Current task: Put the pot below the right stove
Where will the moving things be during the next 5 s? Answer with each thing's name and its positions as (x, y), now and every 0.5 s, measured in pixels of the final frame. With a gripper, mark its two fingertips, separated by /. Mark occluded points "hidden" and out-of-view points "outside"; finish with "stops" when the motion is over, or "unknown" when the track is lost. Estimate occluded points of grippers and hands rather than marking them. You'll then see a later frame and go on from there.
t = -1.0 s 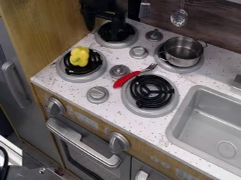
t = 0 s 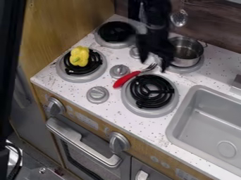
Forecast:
silver pot: (183, 52) (183, 52) (183, 52) (181, 50) (175, 46) (175, 46) (175, 46) (175, 46) (175, 46) (172, 46) (166, 41)
black robot gripper: (143, 62)/(163, 72) (187, 64)/(204, 77) (199, 57)/(214, 71) (196, 59)/(210, 72) (188, 60)/(202, 72) (188, 48)/(203, 61) (183, 44)/(199, 57) (176, 47)/(191, 60) (170, 51)/(185, 65) (177, 56)/(183, 63) (176, 49)/(180, 54)

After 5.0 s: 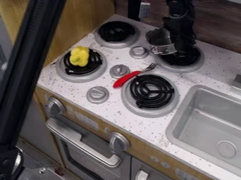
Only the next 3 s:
silver pot: (166, 41) (163, 34) (144, 53) (144, 79) (148, 91) (150, 93) (151, 94)
black robot gripper: (176, 49)/(180, 54) (173, 41)/(177, 45) (156, 59)/(159, 63) (157, 87)/(161, 91) (160, 103)/(165, 107) (161, 99)/(174, 110) (162, 97)/(179, 112)

